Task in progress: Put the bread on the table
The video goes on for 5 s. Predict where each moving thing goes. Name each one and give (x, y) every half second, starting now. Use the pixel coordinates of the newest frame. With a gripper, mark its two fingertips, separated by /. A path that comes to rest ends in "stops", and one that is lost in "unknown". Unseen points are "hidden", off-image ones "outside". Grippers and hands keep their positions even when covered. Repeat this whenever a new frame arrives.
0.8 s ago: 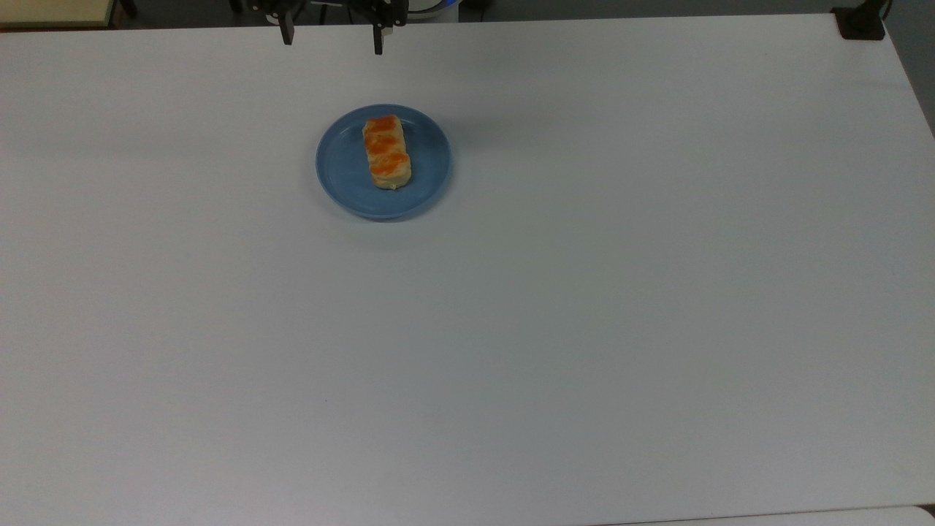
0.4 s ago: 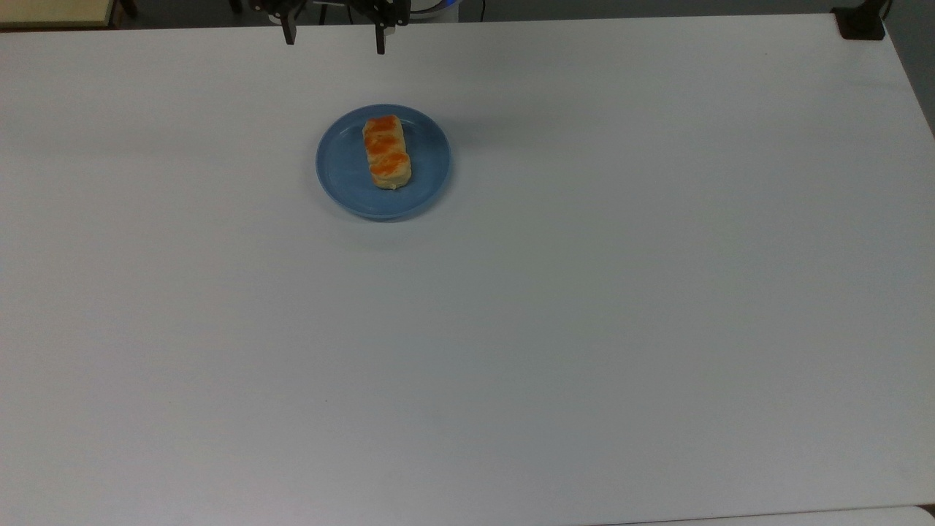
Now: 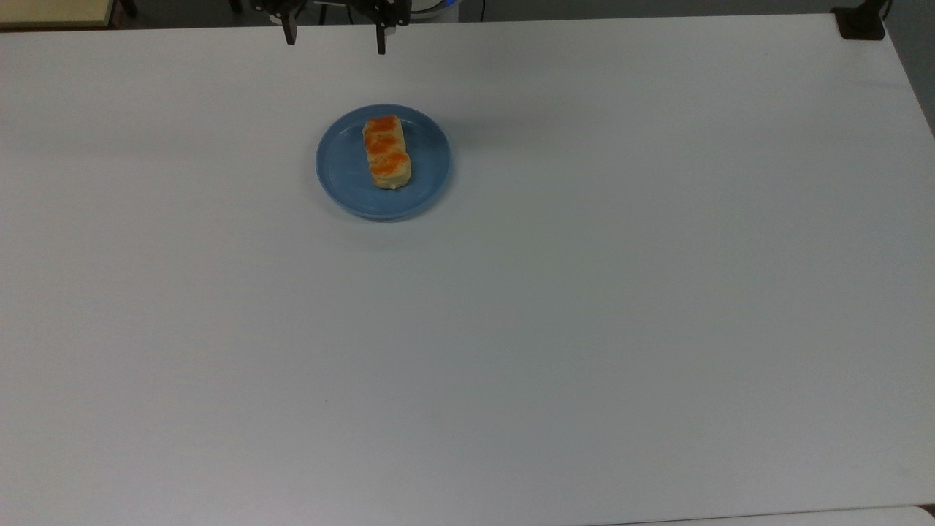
golden toasted bread: (387, 152) (387, 152) (387, 152) (387, 152) (387, 152) (387, 152) (387, 152) (386, 146) (457, 116) (545, 122) (563, 131)
black two-finger gripper: (291, 44)/(381, 54) (291, 44)/(381, 54) (289, 37)/(380, 46) (291, 37)/(381, 44) (314, 70)/(396, 72) (342, 126)/(412, 120) (348, 150)/(411, 143) (360, 144)/(405, 140) (437, 113)/(474, 110) (527, 119)/(562, 116) (532, 117)/(585, 113)

